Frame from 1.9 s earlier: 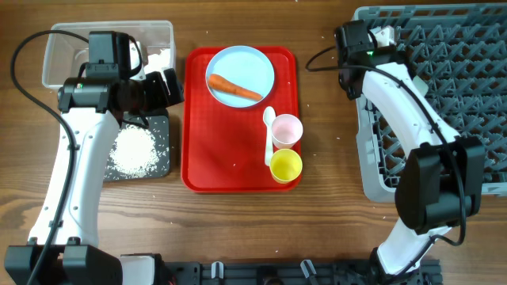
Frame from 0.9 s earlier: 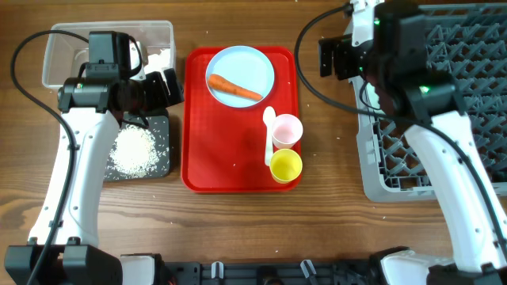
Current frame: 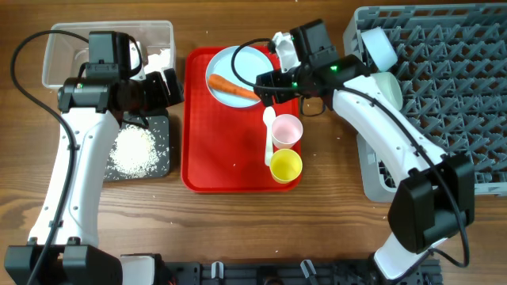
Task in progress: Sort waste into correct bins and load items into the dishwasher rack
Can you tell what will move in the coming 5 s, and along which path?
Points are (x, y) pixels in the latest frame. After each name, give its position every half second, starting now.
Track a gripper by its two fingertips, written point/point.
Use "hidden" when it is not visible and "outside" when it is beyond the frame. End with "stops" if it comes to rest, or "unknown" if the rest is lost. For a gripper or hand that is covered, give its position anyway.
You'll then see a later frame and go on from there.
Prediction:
orange carrot: (233, 87) (233, 87) (233, 87) (233, 87) (221, 92) (162, 116) (103, 139) (101, 147) (99, 150) (103, 158) (102, 155)
robot's left gripper: (143, 102)/(181, 89) (144, 96)/(182, 83) (213, 69)/(241, 55) (232, 98)/(249, 82) (238, 91)/(243, 87) (224, 90)/(230, 86) (107, 140)/(111, 136) (106, 153)/(109, 147) (105, 158)/(108, 150) (105, 154)/(120, 130) (166, 119)/(193, 105)
robot's right gripper: (256, 89)/(286, 79) (325, 52)/(362, 52) (337, 69)/(375, 71) (339, 72)/(378, 75) (340, 72)/(378, 75) (340, 73)/(379, 74) (340, 73)/(379, 74) (340, 73)/(379, 75) (340, 73)/(379, 75) (339, 69)/(377, 71) (289, 38)/(320, 38)

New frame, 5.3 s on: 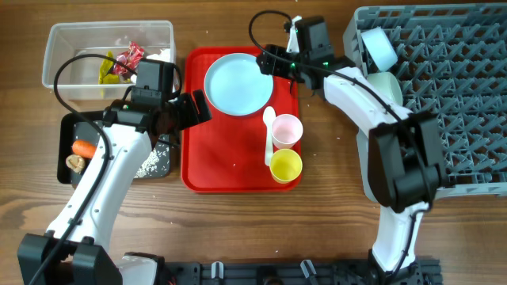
light blue plate: (238, 84) (267, 66) (328, 27) (364, 4) hidden hidden (433, 62) stops
pink cup: (286, 131) (286, 131) (286, 131) (286, 131) (286, 131) (286, 131) (286, 131) (286, 131) (286, 131) (272, 111) (258, 98)
robot's left gripper: (170, 120)/(207, 107) (166, 122)/(202, 109) (157, 121)/(194, 108) (157, 121)/(194, 108) (157, 121)/(194, 108) (157, 121)/(195, 108) (157, 121)/(194, 108) (173, 104)/(203, 92) (265, 113)/(289, 114) (271, 123)/(271, 123) (224, 87)/(224, 87)
robot's right gripper: (258, 59)/(280, 64) (265, 79)/(266, 79) (294, 47)/(294, 48) (483, 10)/(484, 10) (477, 36)/(477, 36) (444, 37)/(492, 33) (325, 74)/(367, 65) (369, 84)/(406, 98) (388, 85)/(425, 103) (388, 85)/(425, 103) (318, 77)/(336, 65)

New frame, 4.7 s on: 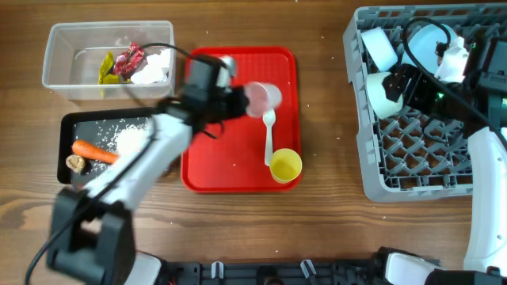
pink cup: (262, 98) (255, 98) (252, 97) (253, 95) (262, 89) (317, 82) (393, 95) (422, 108) (420, 123) (418, 134) (418, 134)
robot's left gripper: (248, 101)/(248, 101) (239, 96)/(239, 96) (242, 97)/(242, 97) (242, 96)/(243, 97) (242, 96)/(243, 98) (234, 95)/(243, 95) (198, 91)/(227, 86) (197, 90)/(227, 86) (197, 90)/(227, 86) (197, 90)/(227, 86) (199, 94)/(228, 90)
robot's right gripper: (383, 81)/(419, 95) (278, 96)/(285, 73) (256, 109)/(256, 93) (253, 109)/(252, 95) (267, 99)/(267, 85) (303, 89)/(313, 87) (378, 84)/(402, 92) (447, 113)/(473, 129) (408, 130)/(434, 141) (401, 131)/(441, 149) (390, 95)/(431, 109)

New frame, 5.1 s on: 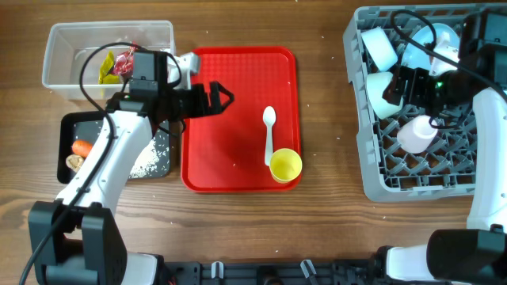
yellow cup: (286, 165) (282, 166) (274, 154) (269, 116) (267, 101) (267, 89) (184, 28) (184, 35) (182, 42) (183, 58) (180, 88)
white plastic spoon: (269, 135) hidden hidden (267, 134) (267, 134) (267, 134) (267, 134) (267, 134) (268, 136) (271, 144) (274, 152)
red tray: (241, 120) (241, 120) (241, 120) (241, 120) (241, 120) (241, 120) (241, 120) (241, 120) (242, 121) (246, 126) (252, 132)
clear plastic bin with wrappers: (109, 59) (109, 59) (109, 59) (109, 59) (109, 59) (109, 59) (109, 59) (106, 62) (101, 67) (97, 72) (96, 74)
robot's left gripper: (204, 103)/(233, 99) (253, 148)/(280, 162) (265, 156)/(265, 156) (250, 102)/(251, 102) (258, 96)/(258, 96) (252, 96)/(257, 98) (226, 99)/(242, 99) (173, 5)/(209, 15) (169, 14)/(197, 21) (177, 39)/(193, 42) (191, 73)/(201, 74)
robot's right gripper: (383, 95)/(424, 107) (384, 89)/(425, 100) (384, 89)/(425, 100) (329, 88)/(342, 85) (264, 118)/(258, 102) (261, 104)/(264, 95) (279, 95)/(291, 92) (282, 101)/(306, 100) (284, 97)/(310, 96) stops

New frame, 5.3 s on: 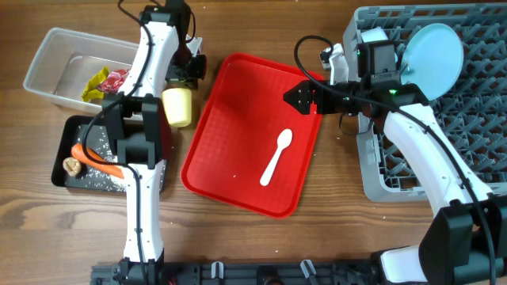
yellow cup: (177, 107) (181, 110) (184, 113) (188, 116) (190, 117) (185, 109) (224, 69) (250, 57) (261, 58) (275, 58) (292, 56)
robot's left gripper: (198, 87)/(198, 87) (185, 75)/(204, 81) (194, 91)/(208, 99) (194, 100)/(206, 103) (199, 101)/(210, 105) (195, 117)/(195, 117) (232, 57)/(232, 57) (254, 63)/(254, 63) (268, 68)/(268, 68) (270, 66)/(270, 73) (230, 50)/(232, 54)
robot's right gripper: (285, 97)/(311, 96) (285, 96)/(311, 96) (285, 96)/(311, 96) (285, 97)/(311, 97) (285, 97)/(311, 97) (285, 97)/(311, 97) (274, 88)/(291, 81) (275, 84)/(276, 56) (268, 76)/(269, 59) (279, 72)/(280, 55) (295, 67)/(298, 56)

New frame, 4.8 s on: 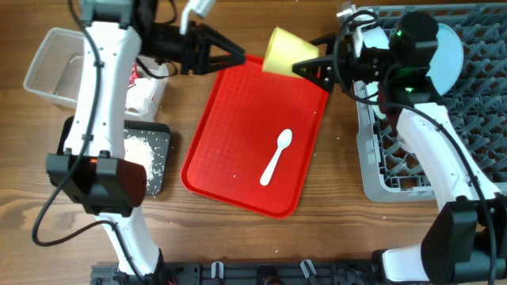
yellow cup: (290, 54) (314, 76) (384, 103) (477, 124) (465, 139) (464, 139) (464, 139) (464, 139) hidden (464, 139) (464, 139)
white plastic spoon: (276, 157) (276, 157) (276, 157) (276, 157) (276, 157) (276, 157) (276, 157) (274, 150) (387, 117) (473, 166) (469, 176)
robot's left gripper: (243, 52)/(244, 57) (235, 66)/(238, 72) (205, 50)/(235, 65) (203, 60)/(234, 70) (199, 61)/(231, 72) (158, 69)/(195, 62) (146, 74)/(183, 60) stops
robot's right gripper: (294, 67)/(295, 52) (299, 81)/(311, 82) (412, 88)/(439, 99) (471, 115)/(495, 133) (455, 123)/(492, 150) (301, 96)/(337, 98) (264, 157)/(285, 161) (271, 152)/(272, 153) (407, 104)/(408, 105) (477, 148)/(488, 177) (414, 99)/(445, 121)

